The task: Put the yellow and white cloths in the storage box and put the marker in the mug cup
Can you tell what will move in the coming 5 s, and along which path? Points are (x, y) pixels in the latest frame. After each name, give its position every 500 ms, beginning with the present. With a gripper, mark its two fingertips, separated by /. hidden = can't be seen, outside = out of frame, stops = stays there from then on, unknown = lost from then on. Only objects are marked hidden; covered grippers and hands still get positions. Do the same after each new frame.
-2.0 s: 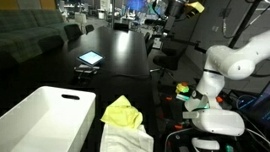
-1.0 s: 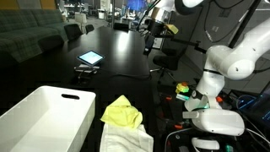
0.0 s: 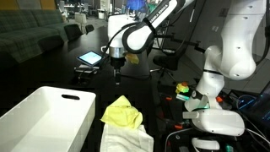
yellow cloth: (122, 113) (122, 113) (122, 113) (122, 113) (122, 113) (121, 112) (121, 110) (120, 105) (115, 97) (109, 83) (106, 73)
gripper: (117, 78)/(118, 86) (118, 91)/(119, 99) (117, 99)/(117, 107) (114, 103)/(114, 111) (113, 105)/(113, 113) (113, 106)/(113, 111) (113, 106)/(113, 107) (112, 98)/(112, 99) (110, 86)/(111, 87) (107, 71)/(107, 72) (103, 57)/(103, 58)

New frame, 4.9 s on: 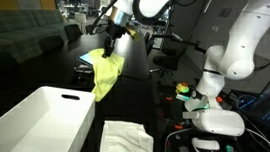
yellow cloth: (106, 72) (107, 83) (115, 101) (115, 99) (116, 84) (117, 73) (118, 75) (125, 69) (130, 64) (134, 57) (133, 49)
green and white marker: hidden hidden (115, 123) (114, 121) (112, 109) (112, 95) (110, 98) (119, 87) (123, 78) (128, 75) (117, 91)
gripper: (103, 57)/(103, 58) (103, 70)/(104, 71) (112, 86)/(113, 87) (111, 87)/(112, 88) (114, 64)/(115, 65) (112, 54)/(113, 56) (114, 54)/(116, 56) (120, 53)/(121, 54) (126, 48)/(127, 50) (130, 40)/(131, 41) (122, 43)/(124, 44)

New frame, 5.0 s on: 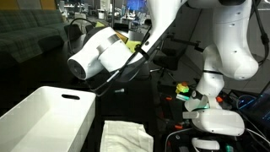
yellow cloth: (133, 49) (121, 63) (114, 59) (99, 65) (77, 75) (53, 85) (45, 125) (42, 136) stops
green and white marker: (117, 91) (115, 97) stops
gripper: (122, 43)/(124, 44) (117, 41)/(119, 42) (110, 38)/(112, 40) (95, 43)/(96, 45) (72, 55)/(72, 56) (44, 63)/(44, 64) (16, 66)/(9, 70) (38, 62)/(24, 69) (84, 67)/(75, 73) (107, 75)/(100, 81) (114, 82)/(107, 87)

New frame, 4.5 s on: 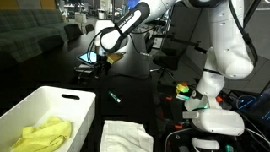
gripper: (106, 75)/(99, 80) (114, 82)/(106, 86) (115, 88)/(108, 92) (118, 92)/(111, 96) (118, 93)/(110, 98) (117, 93)/(108, 99) (116, 94)/(107, 99) (117, 93)/(108, 98) (118, 91)/(109, 97) (116, 92)/(109, 96) (116, 92)/(112, 96)

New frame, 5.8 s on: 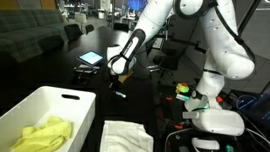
green and white marker: (119, 94) (120, 90) (117, 85) (113, 90) (110, 99) (105, 109) (94, 121) (91, 137) hidden hidden hidden
gripper: (116, 92)/(115, 93) (117, 88)/(117, 89) (114, 83)/(114, 85) (108, 89)/(108, 91) (106, 98)/(106, 101) (99, 108)/(100, 111) (87, 120)/(88, 124) (86, 141)/(88, 146) outside outside outside

